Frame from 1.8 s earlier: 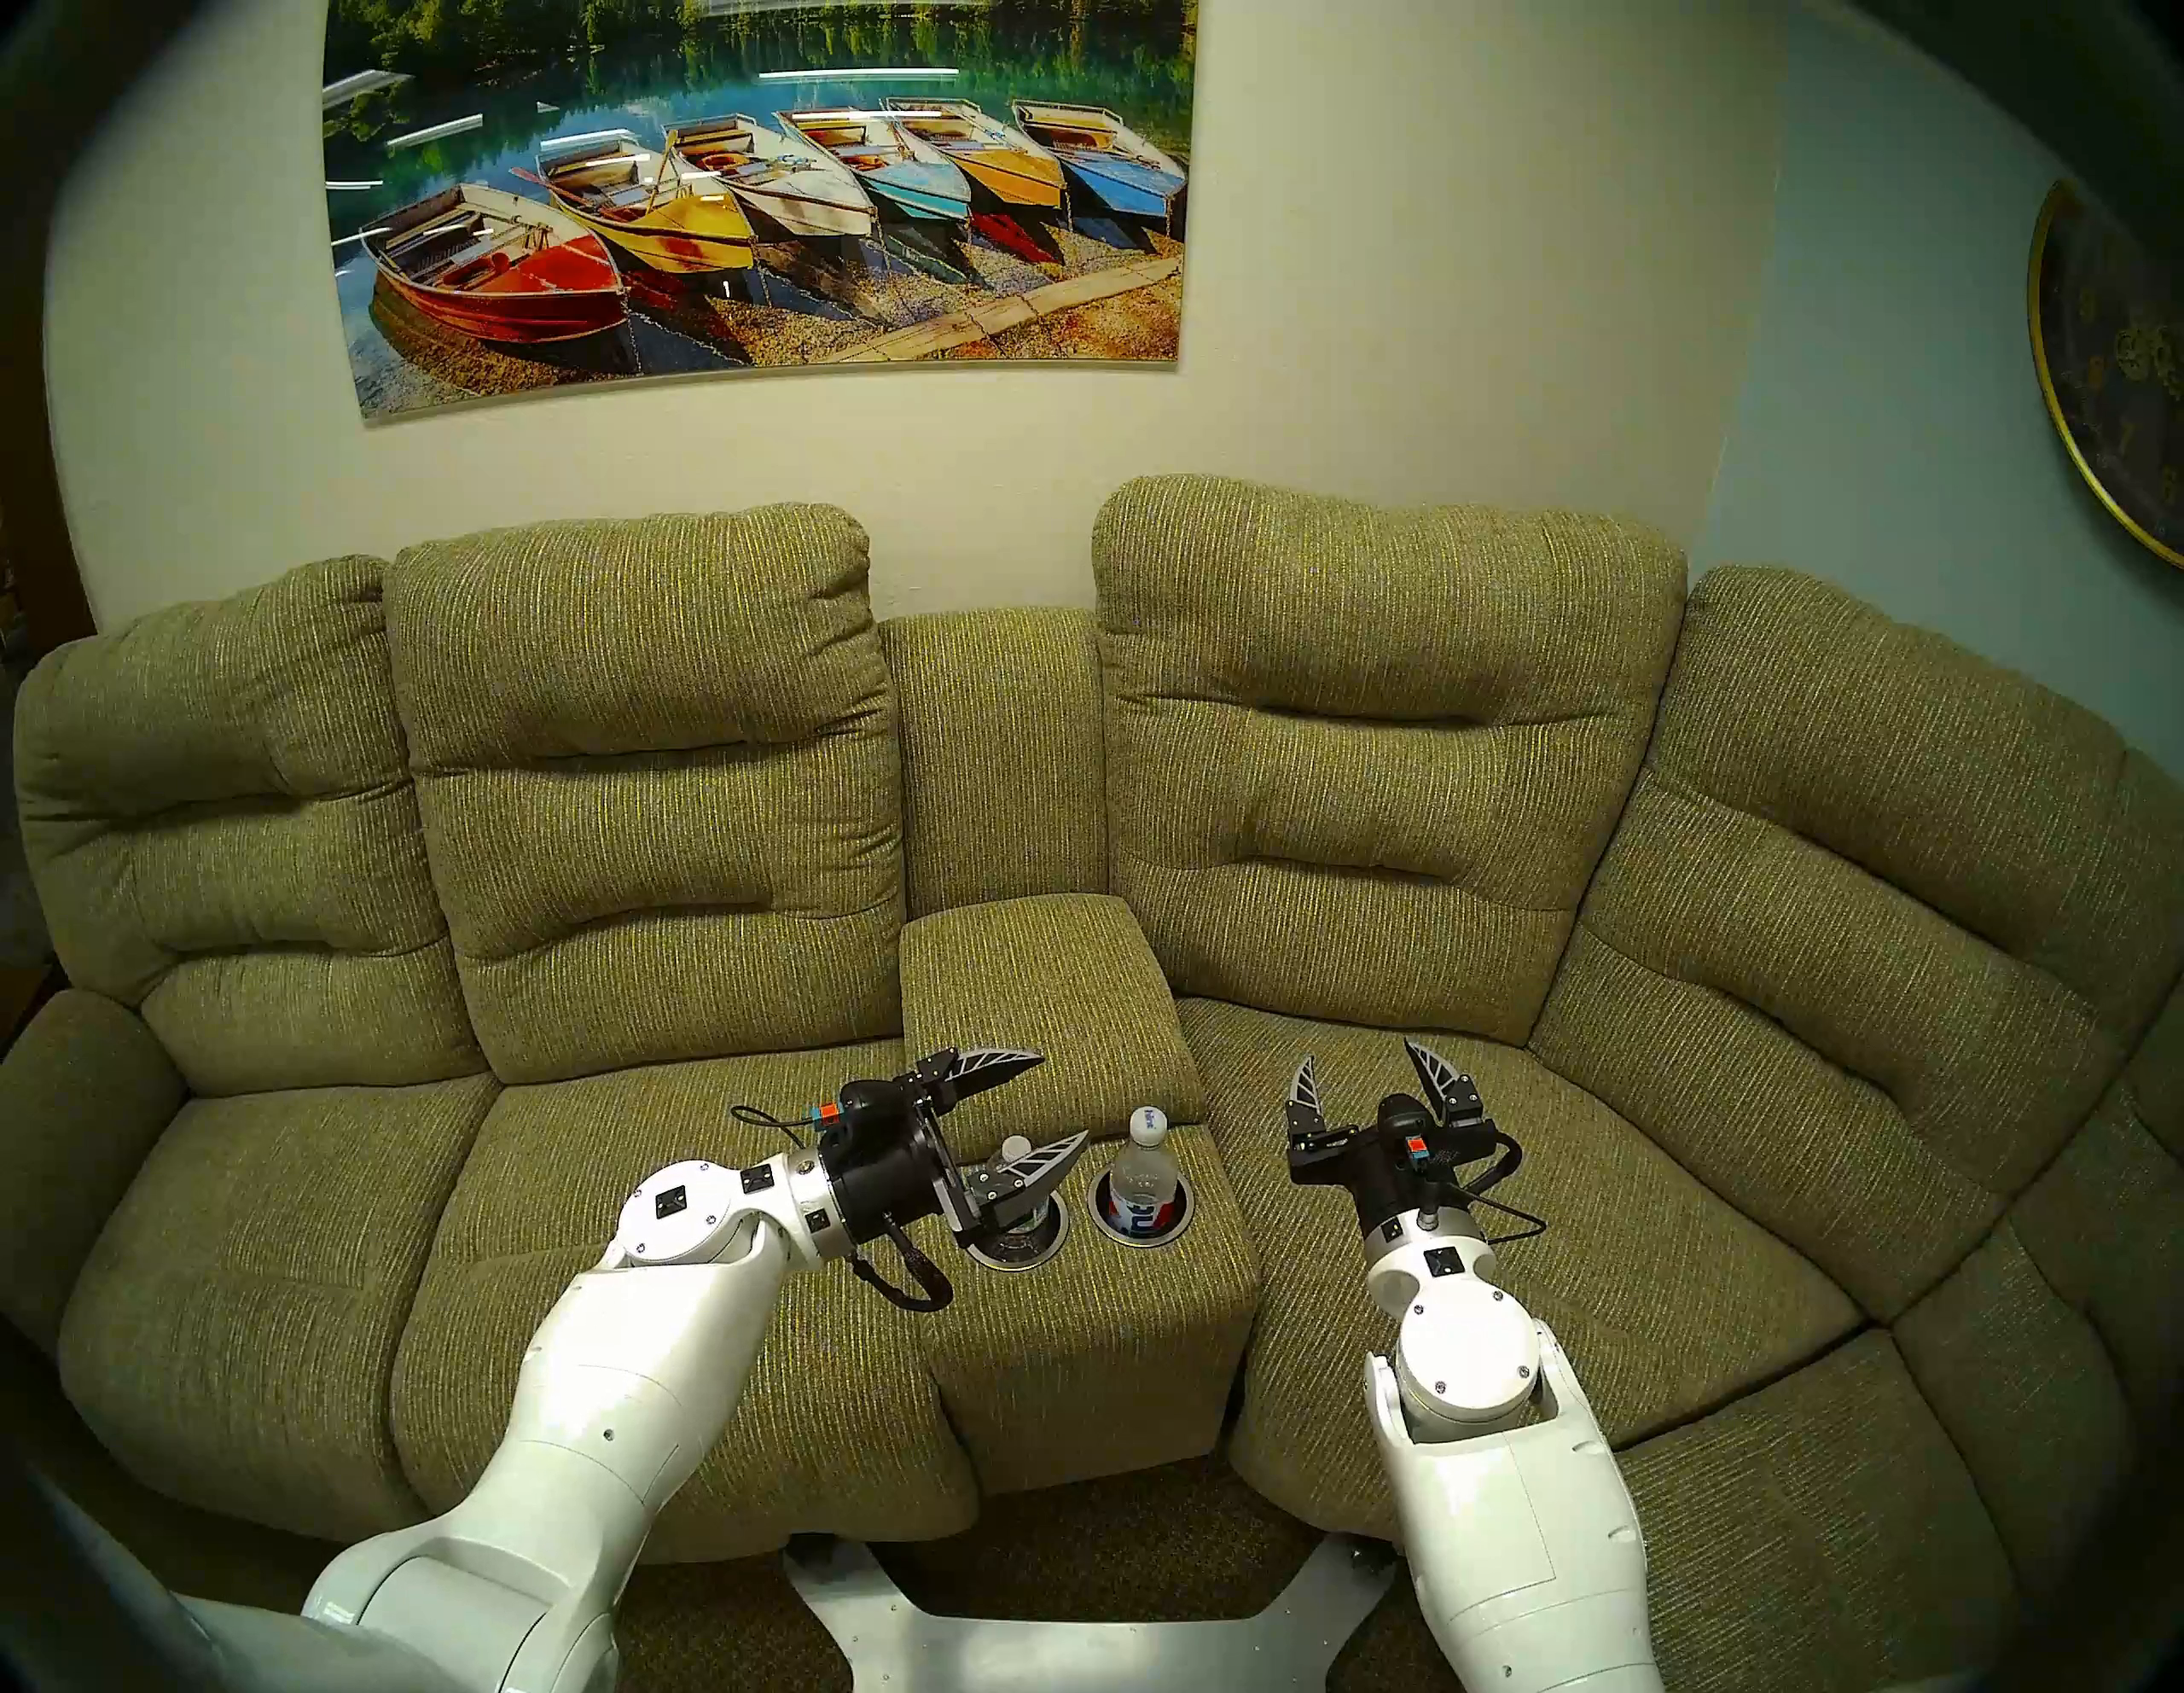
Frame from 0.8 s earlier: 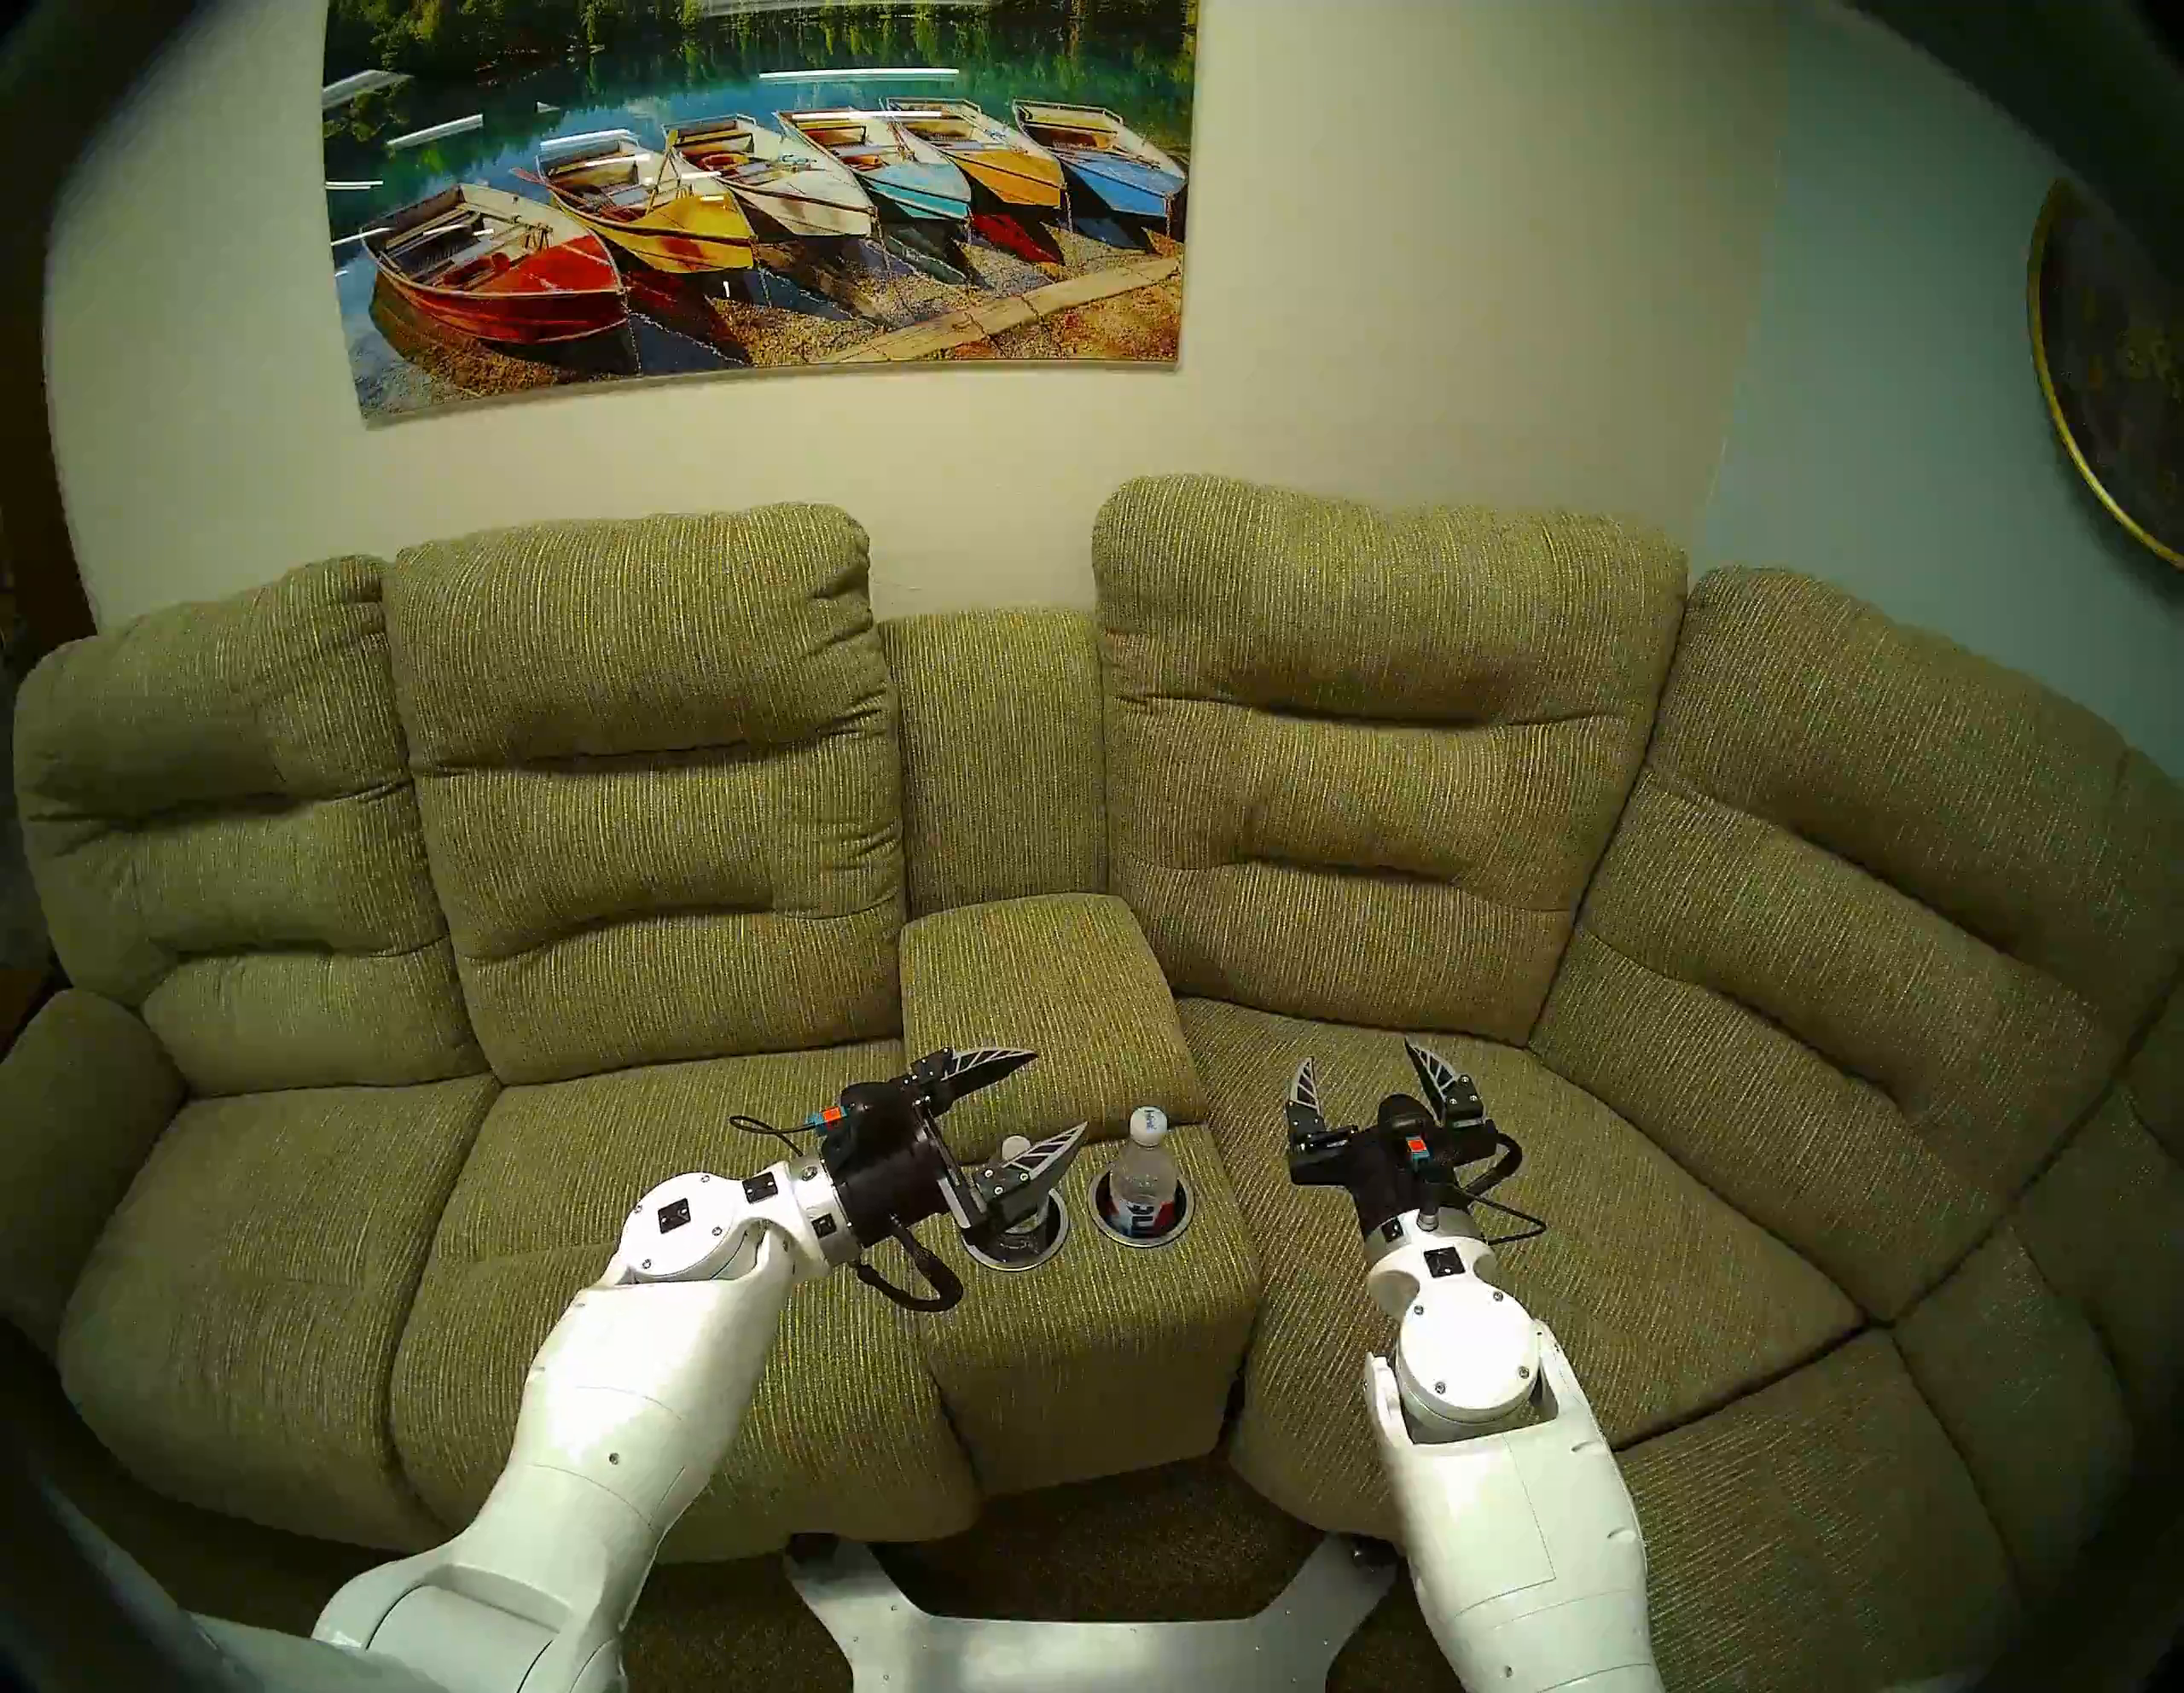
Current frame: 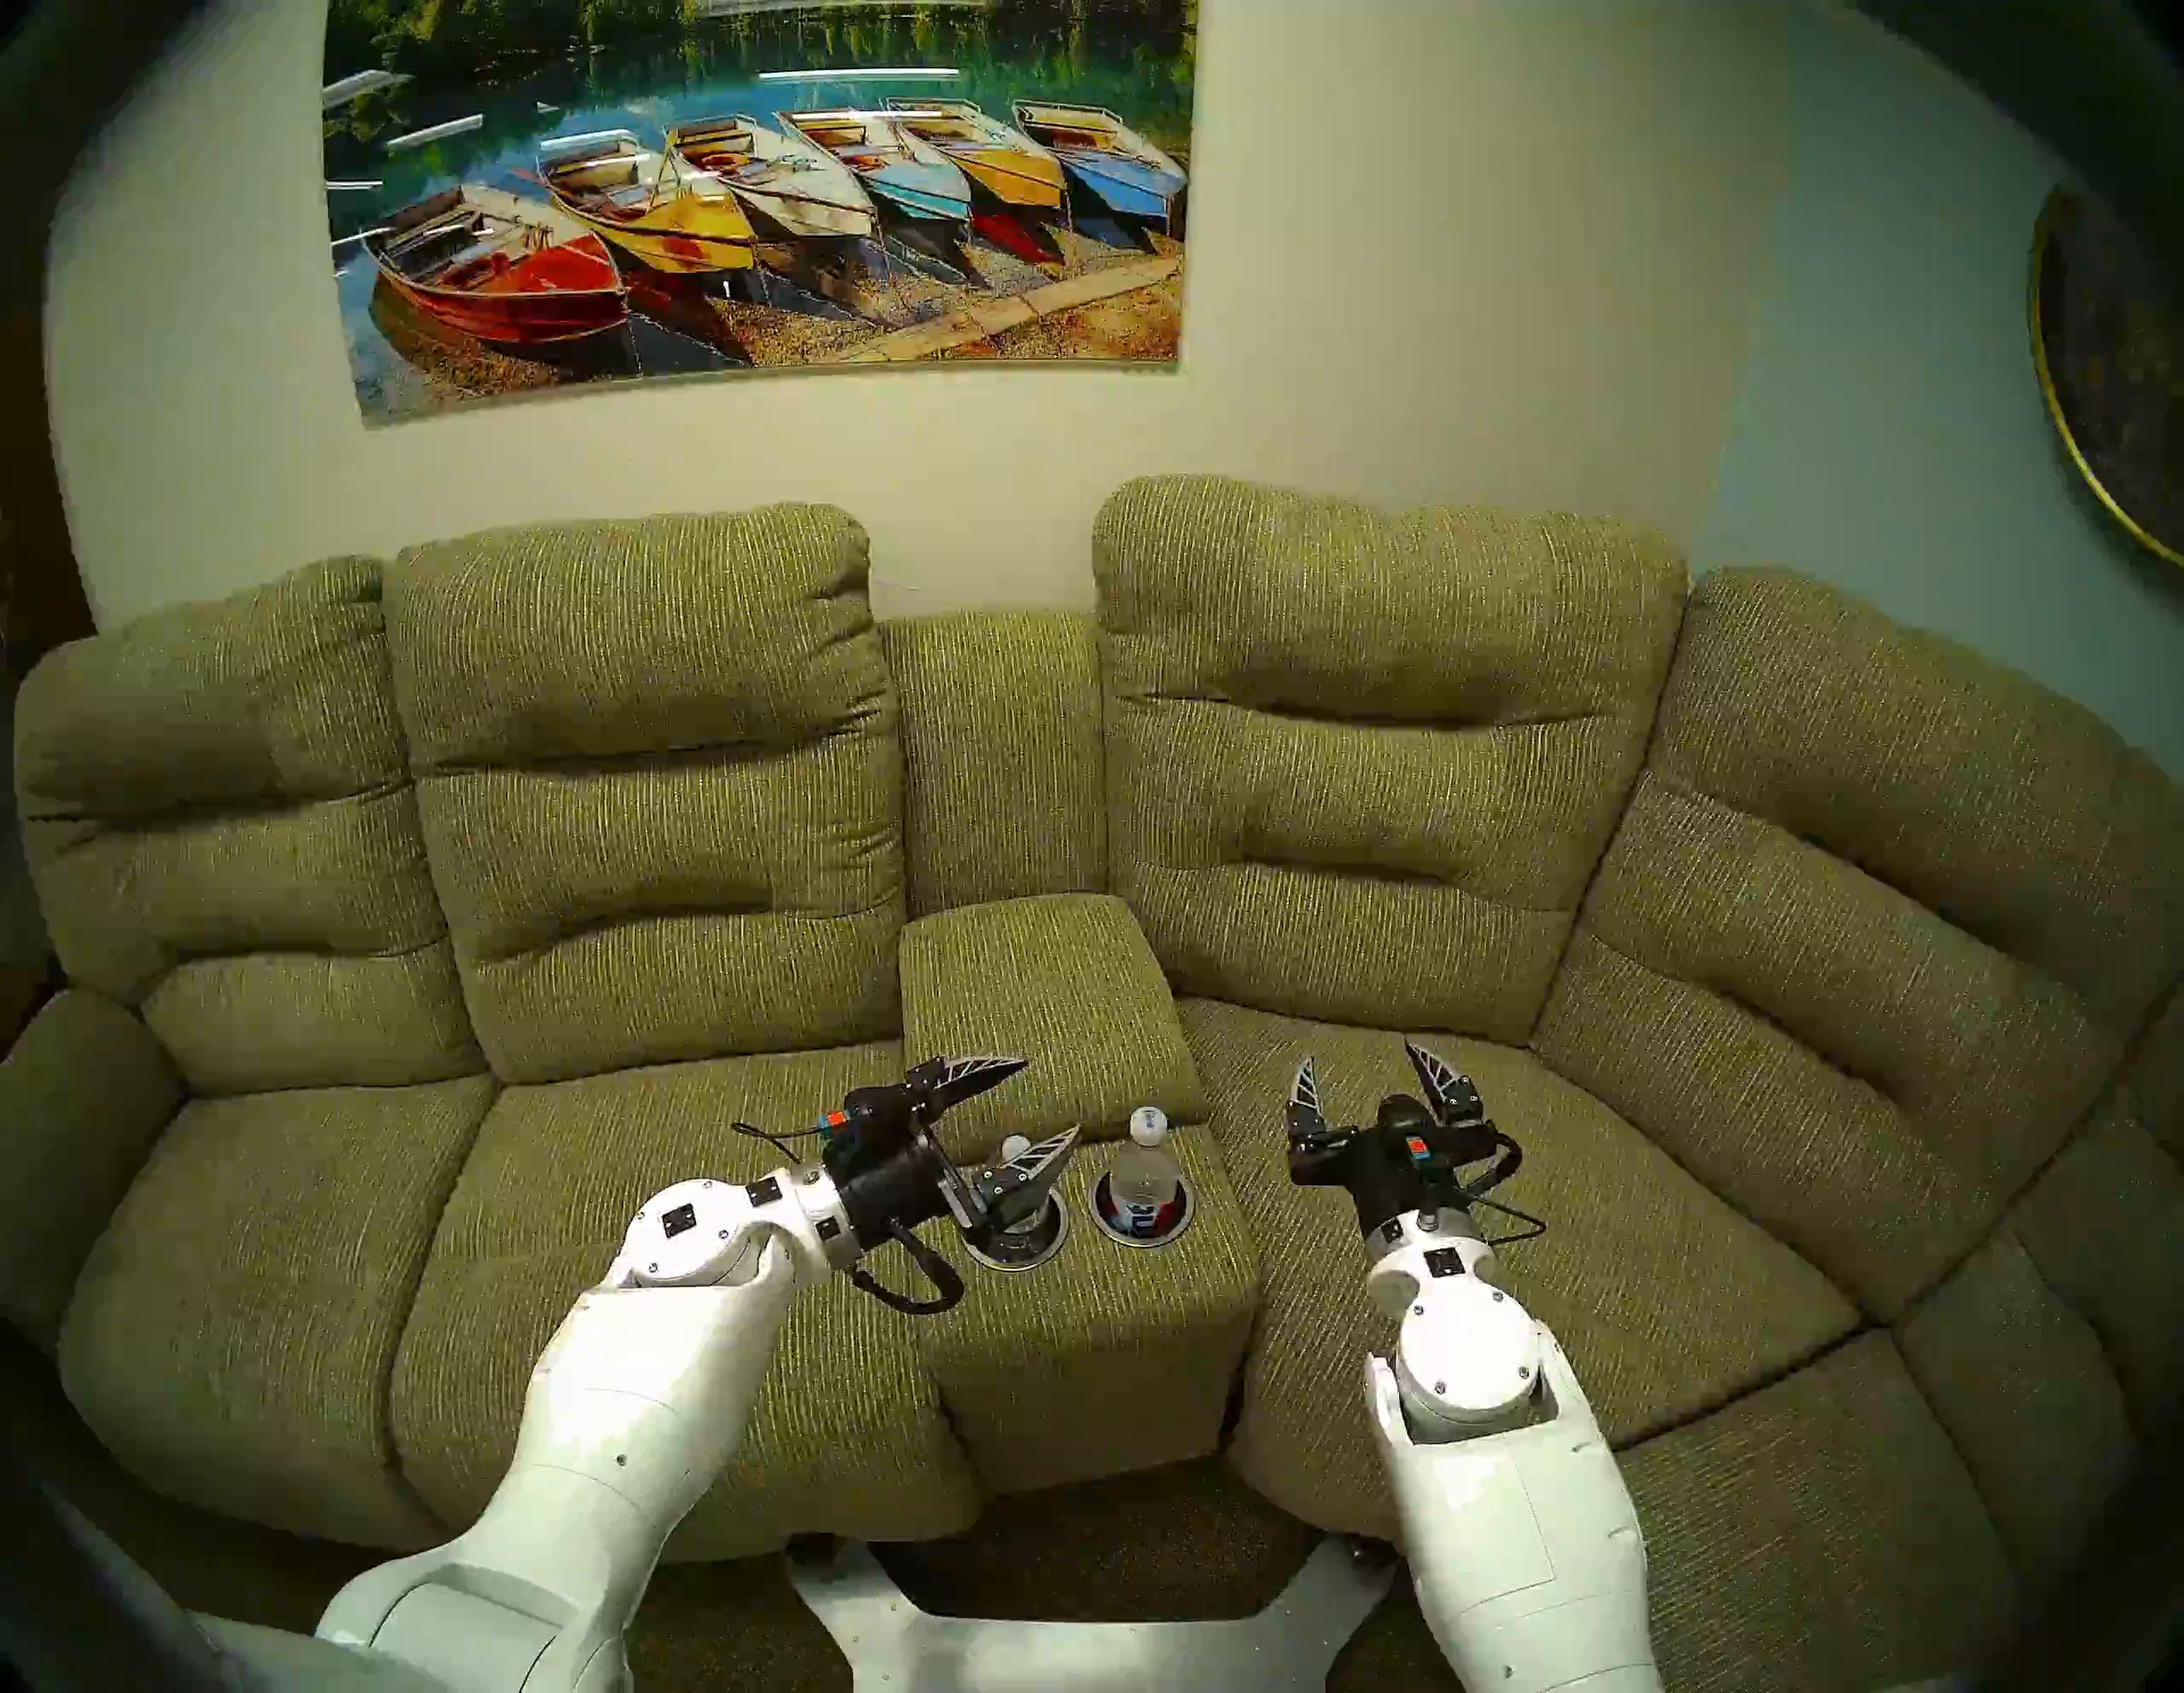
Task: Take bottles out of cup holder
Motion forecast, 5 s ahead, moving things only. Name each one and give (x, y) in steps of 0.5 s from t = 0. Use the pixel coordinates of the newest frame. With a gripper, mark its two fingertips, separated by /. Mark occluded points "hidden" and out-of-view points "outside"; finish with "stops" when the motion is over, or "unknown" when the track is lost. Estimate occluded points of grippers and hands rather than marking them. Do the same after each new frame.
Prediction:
small clear plastic bottle: (1014, 1205) (1014, 1205) (1014, 1205) (1014, 1205) (1014, 1205) (1014, 1205) (1014, 1205) (1014, 1205) (1020, 1205) (1014, 1198) (1007, 1130)
robot's left gripper: (1025, 1067)/(1078, 1128) (1001, 1070)/(1054, 1126) (989, 1091)/(1042, 1139) (990, 1121)/(1045, 1166) (985, 1110)/(1042, 1153) (987, 1115)/(1041, 1166) (1004, 1112)/(1055, 1168) (1006, 1107)/(1057, 1164) (1040, 1136)/(1055, 1153) (1030, 1130)/(1043, 1146) (1035, 1057)/(1046, 1073)

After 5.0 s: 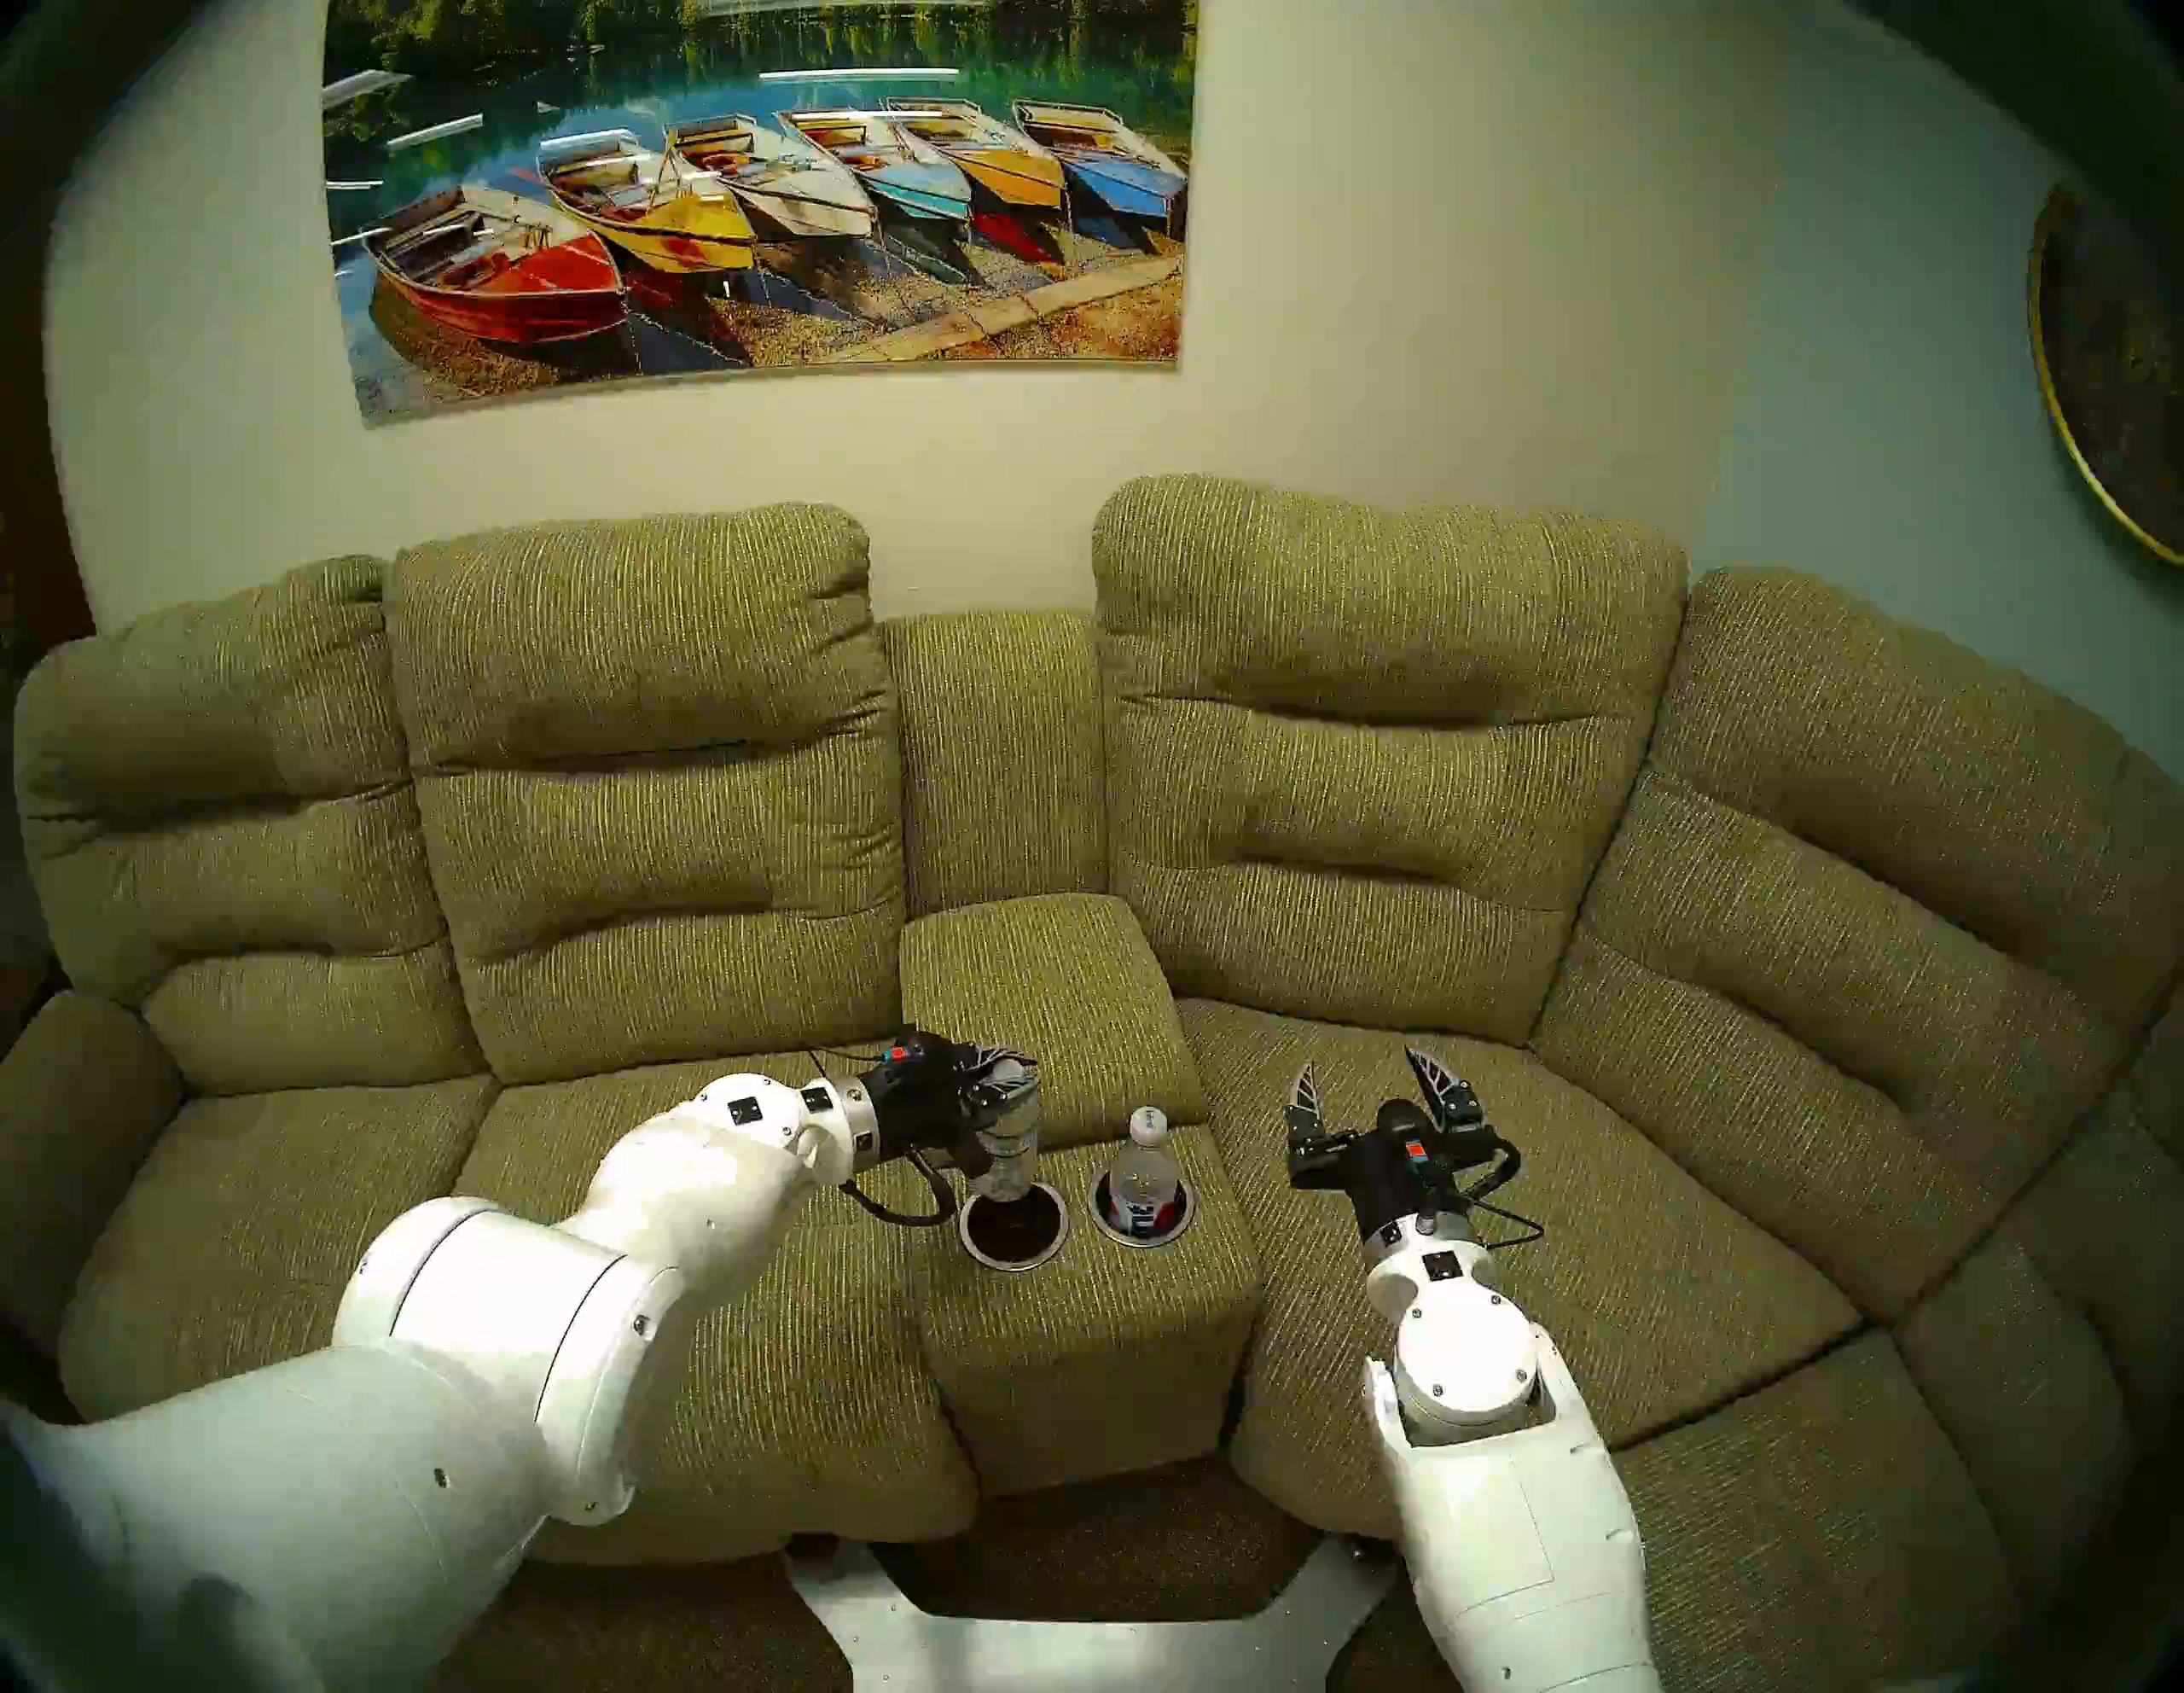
small clear plastic bottle: (1007, 1130) (953, 1083) (899, 1036) (854, 1068) (868, 1154) (884, 1160) (893, 1149) stops
robot's left gripper: (1035, 1057)/(1046, 1073) (1016, 964)/(1026, 982) (914, 928)/(925, 945) (869, 1006)/(881, 1021) (894, 1107)/(906, 1123) (911, 1105)/(923, 1120) (905, 1103)/(930, 1131) (929, 1028)/(982, 1093) (956, 1018)/(1011, 1086) stops
robot's right gripper: (1404, 1048)/(1308, 1062) (1403, 1048)/(1308, 1062) (1403, 1048)/(1308, 1062) (1403, 1047)/(1308, 1062) (1403, 1047)/(1308, 1062) (1403, 1047)/(1308, 1062) (1403, 1047)/(1308, 1062) (1403, 1047)/(1308, 1062) (1403, 1047)/(1308, 1062) (1375, 1051)/(1282, 1068) (1280, 1080)/(1193, 1103)

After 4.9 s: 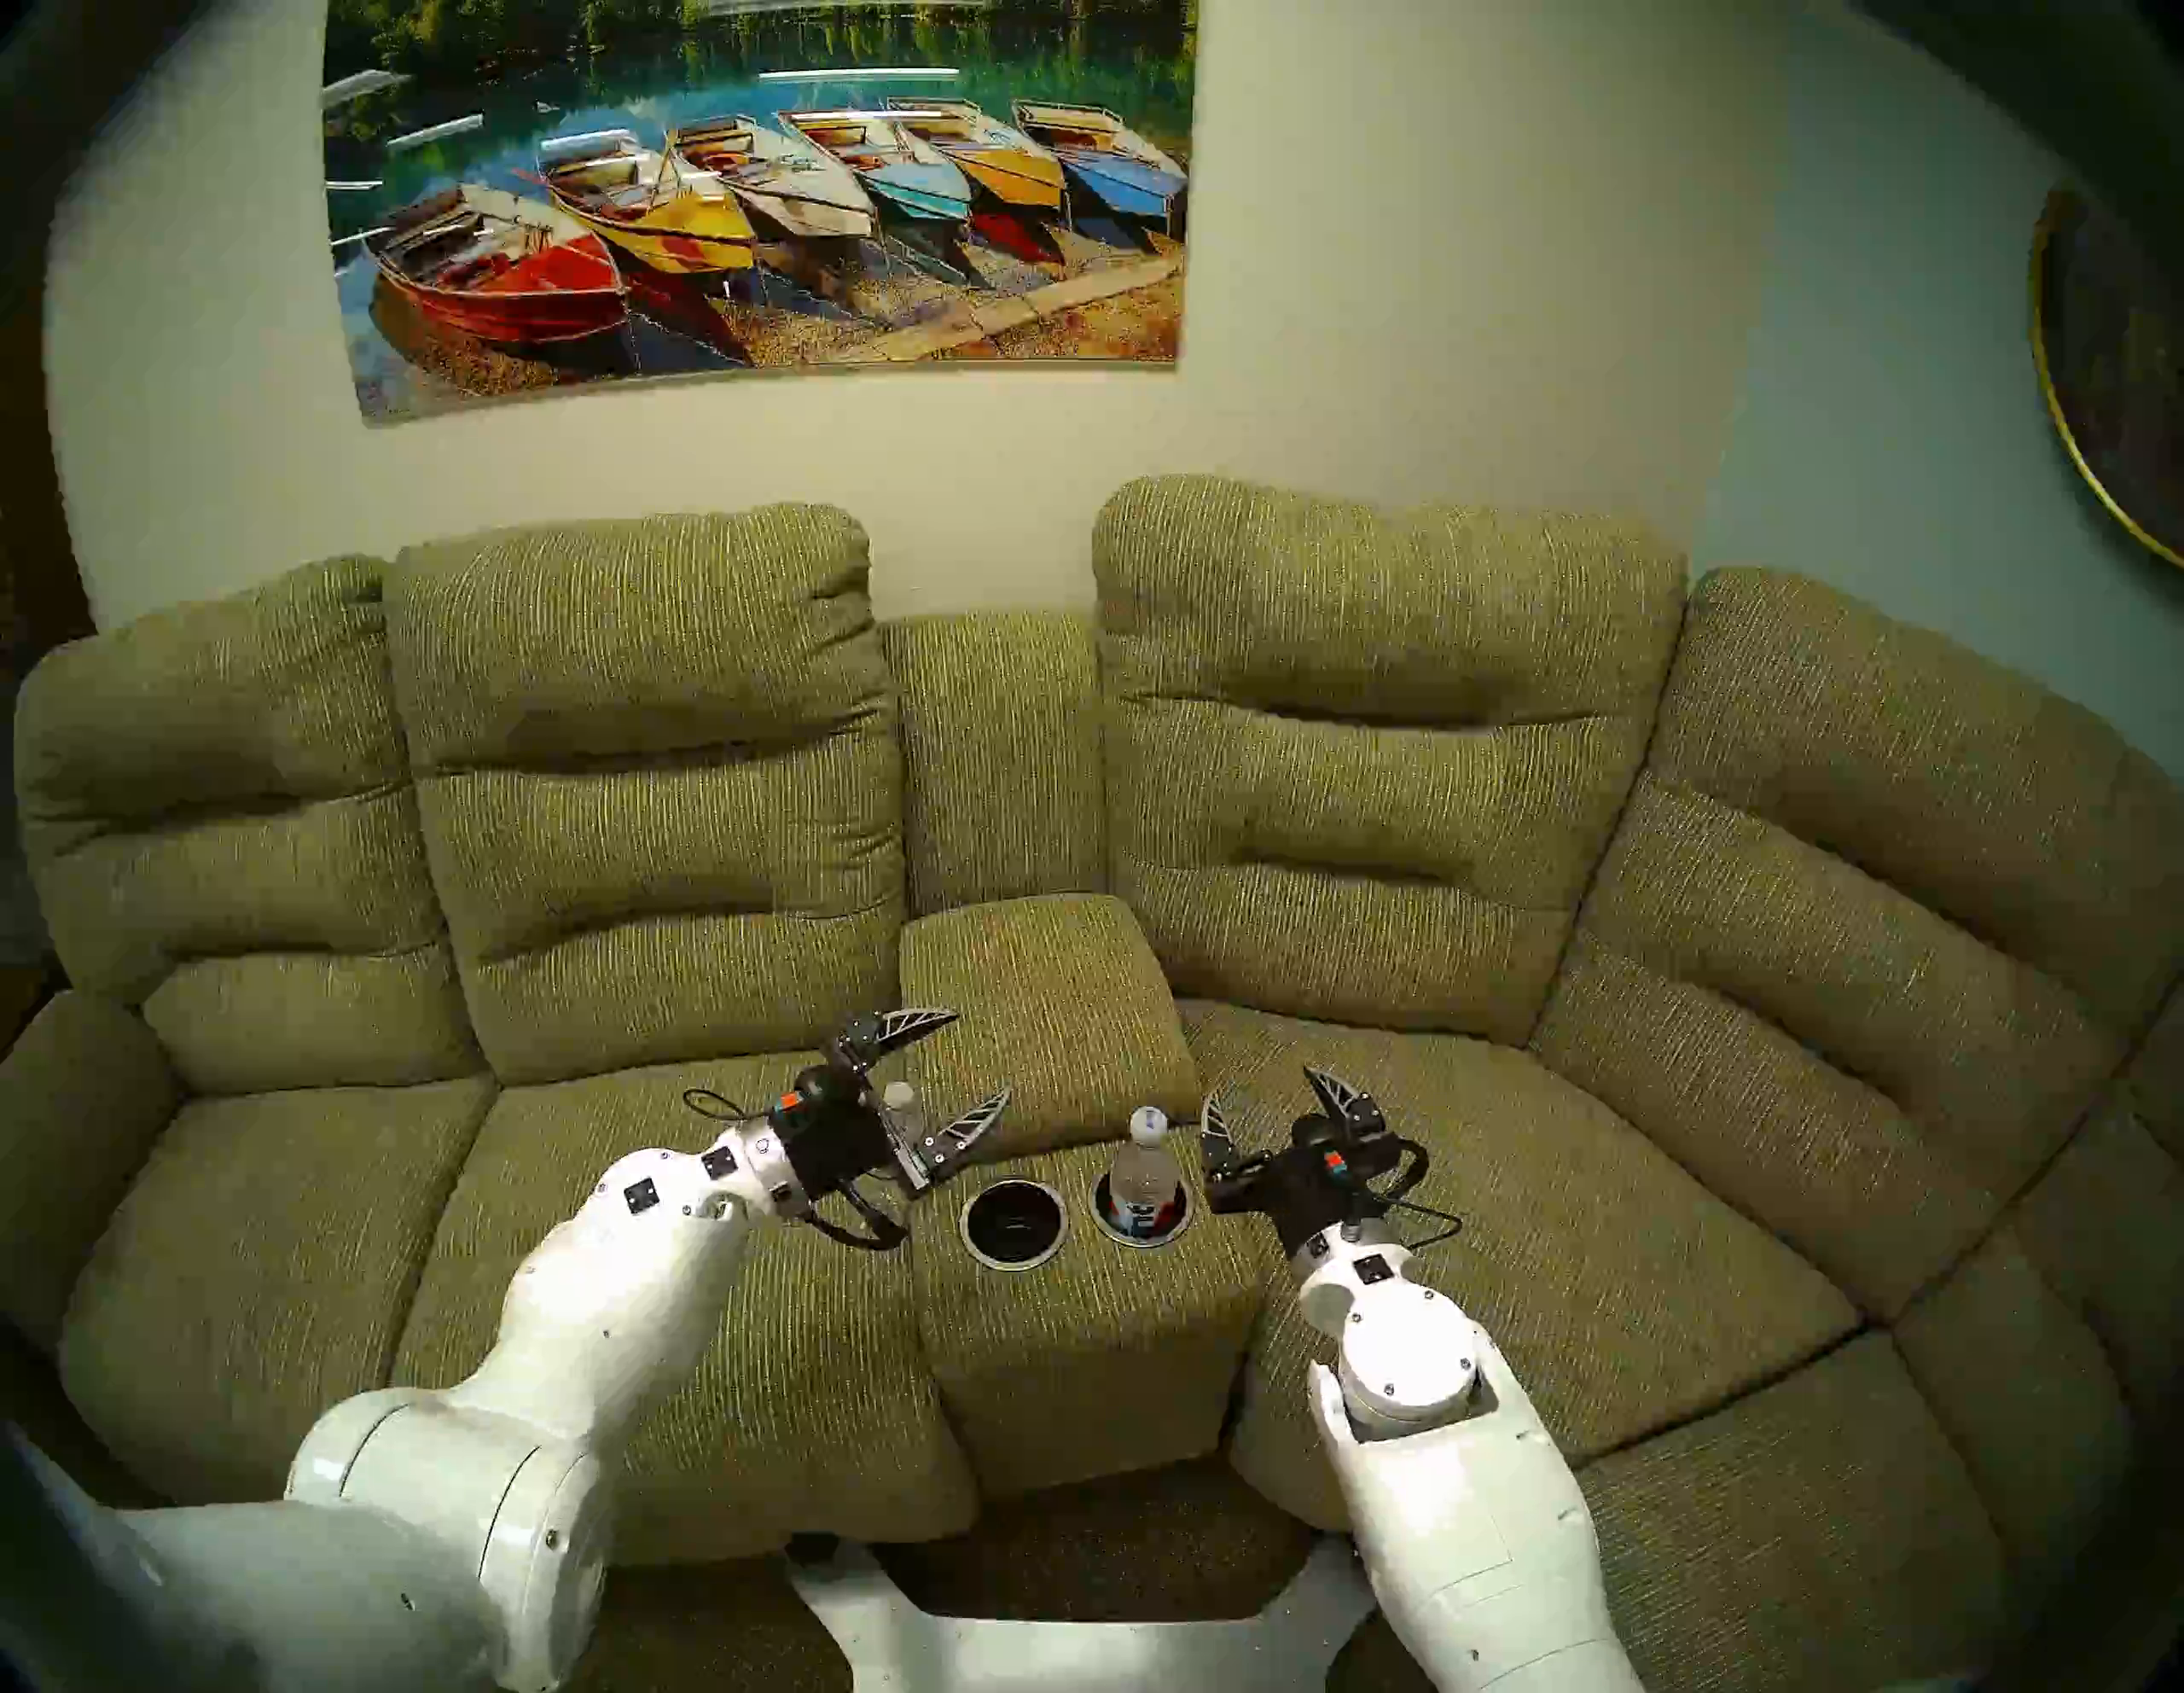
plastic bottle with red and blue label: (1143, 1188) (1143, 1188) (1143, 1188) (1143, 1188) (1143, 1188) (1143, 1188) (1145, 1186) (1149, 1175) (1155, 1150) (1201, 1105) (1294, 1079)
robot's right gripper: (1298, 1069)/(1210, 1092) (1249, 1092)/(1166, 1115) (1235, 1093)/(1155, 1114) (1222, 1096)/(1145, 1115) (1185, 1076)/(1110, 1102) (1196, 1109)/(1124, 1132) (1185, 1103)/(1114, 1127) (1157, 1106)/(1130, 1115) (1162, 1070)/(1142, 1076) (1204, 1006)/(1184, 1012) (1312, 987)/(1292, 991)

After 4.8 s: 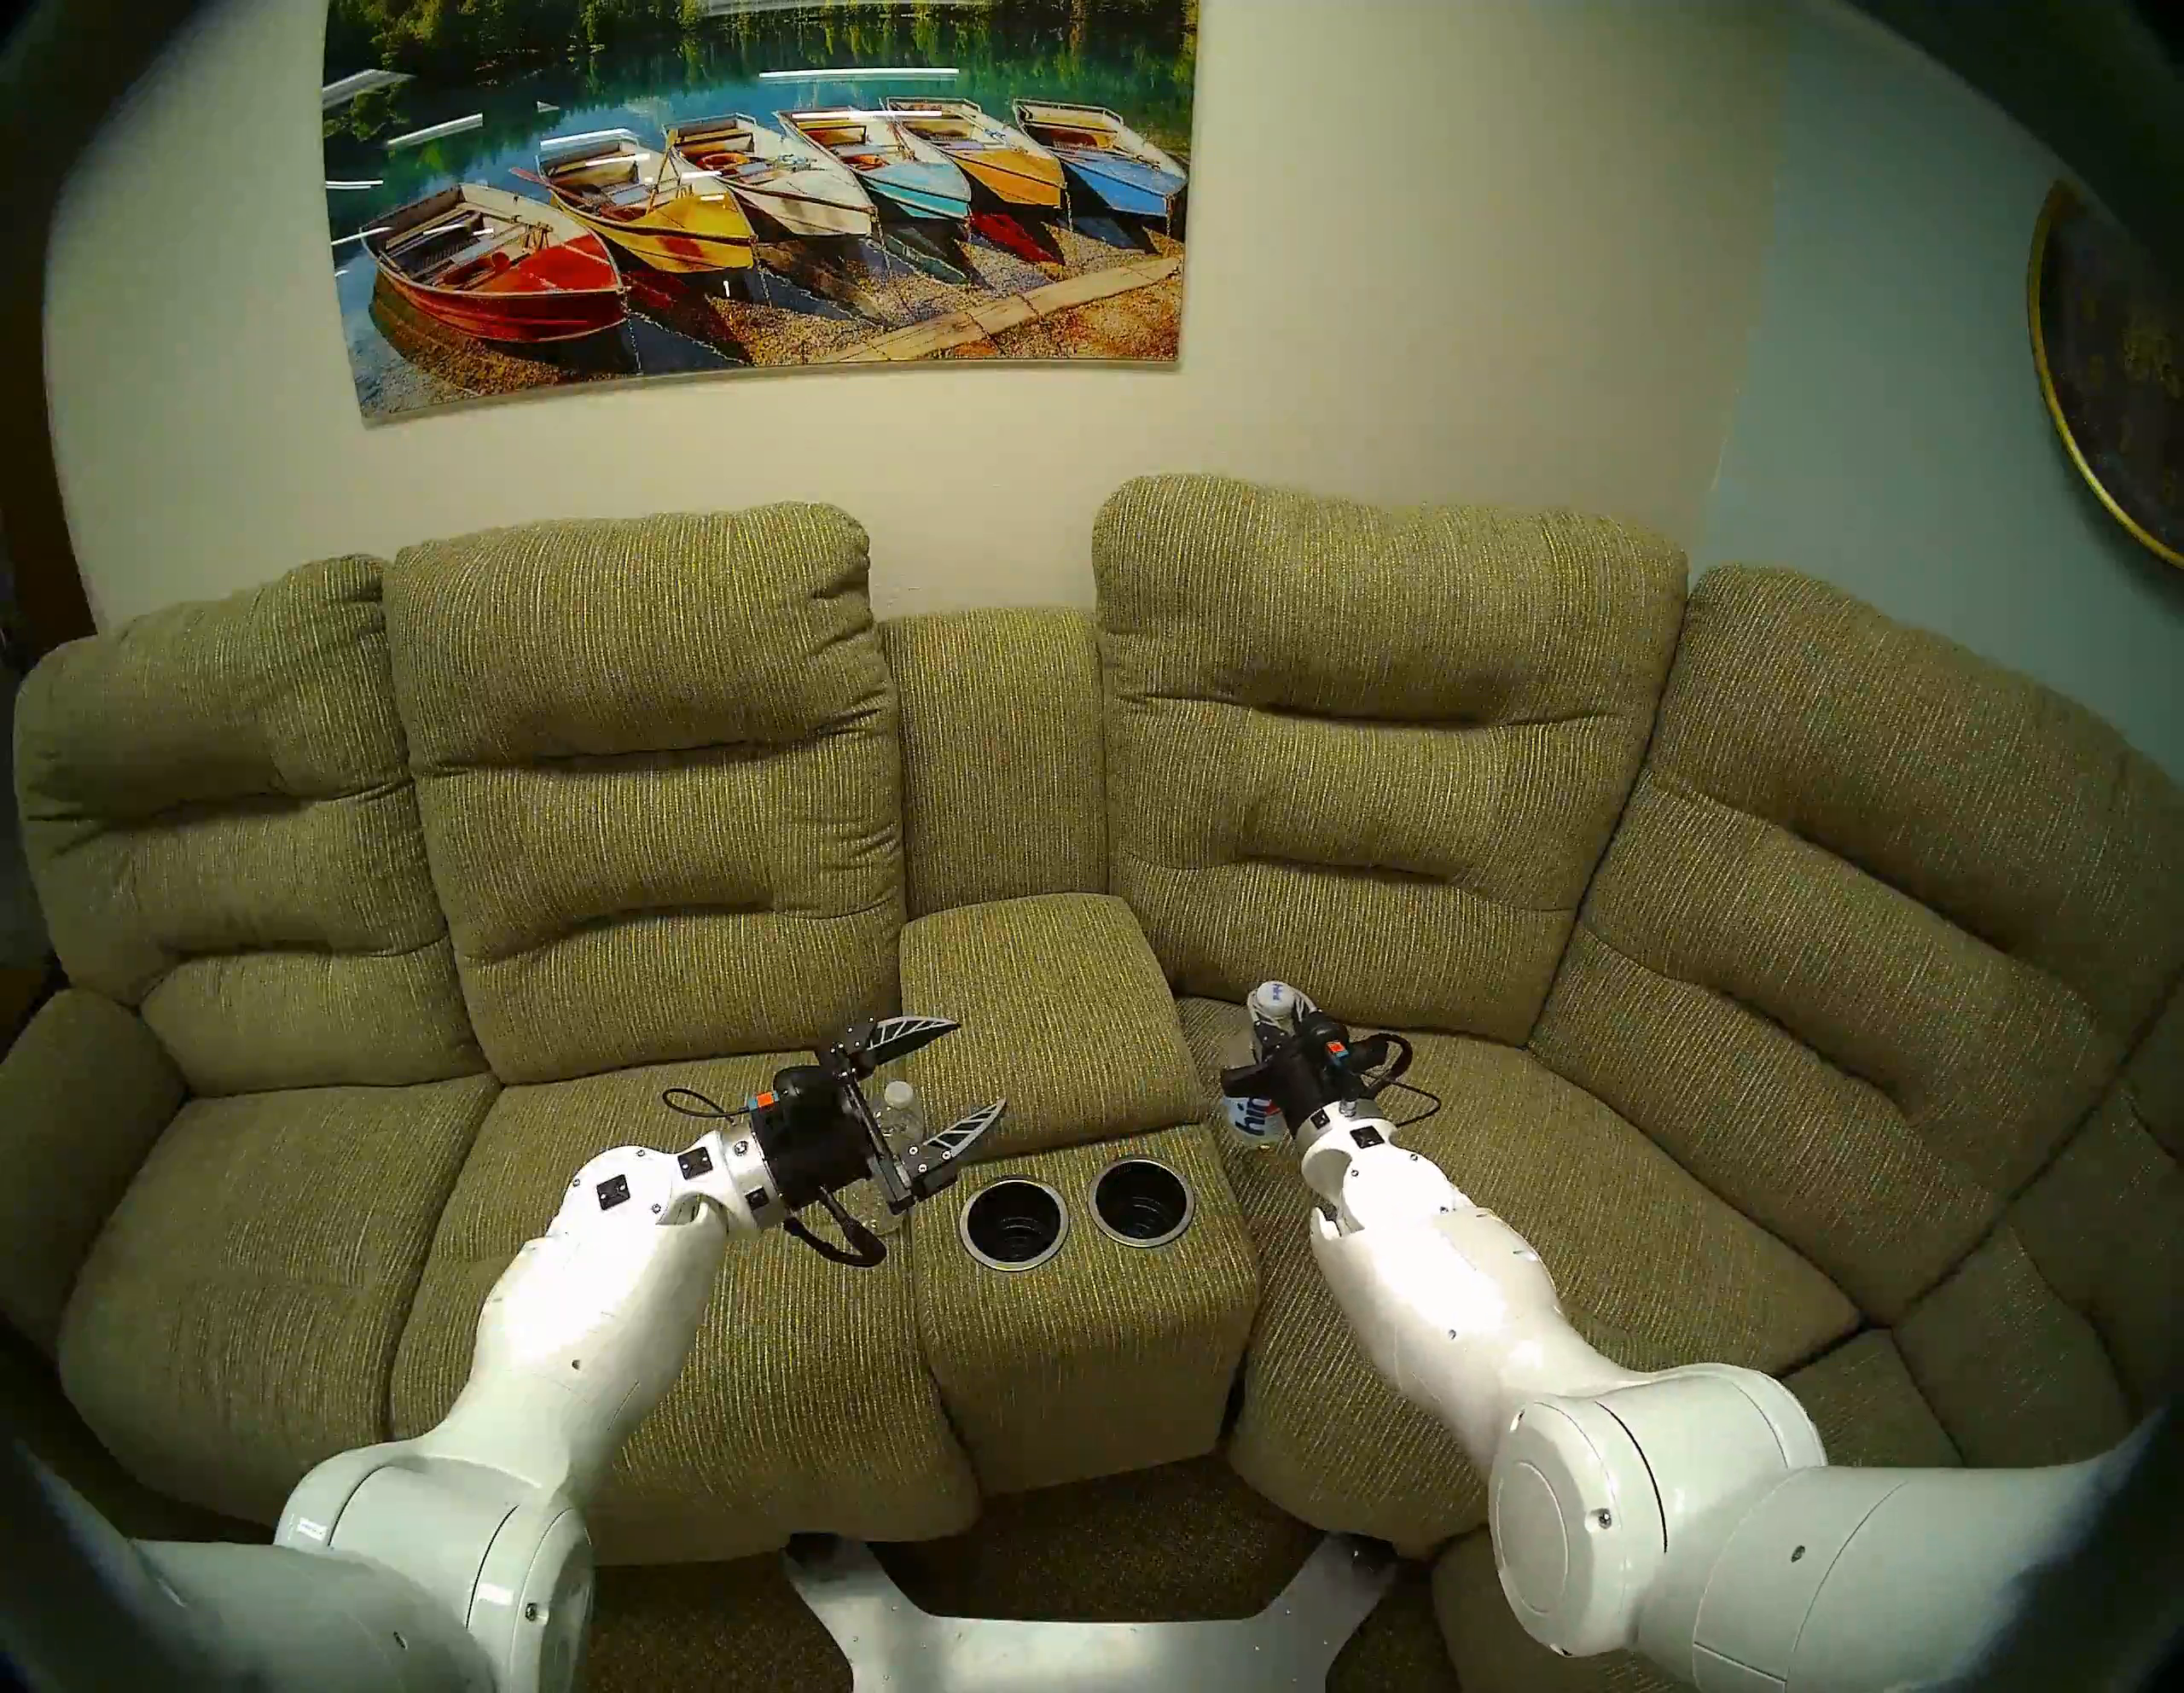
plastic bottle with red and blue label: (1263, 1072) (1341, 1089) (1335, 1129) (1326, 1161) (1301, 1164) (1276, 1166) stops
robot's right gripper: (1279, 985)/(1258, 989) (1359, 1004)/(1338, 1008) (1365, 1068)/(1344, 1071) (1335, 1074)/(1314, 1077) (1304, 1075)/(1284, 1078) (1275, 1077)/(1255, 1081) (1299, 1049)/(1236, 1060) (1327, 979)/(1249, 992) (1342, 909)/(1258, 928) (1386, 896)/(1297, 914) (1401, 898)/(1309, 914)

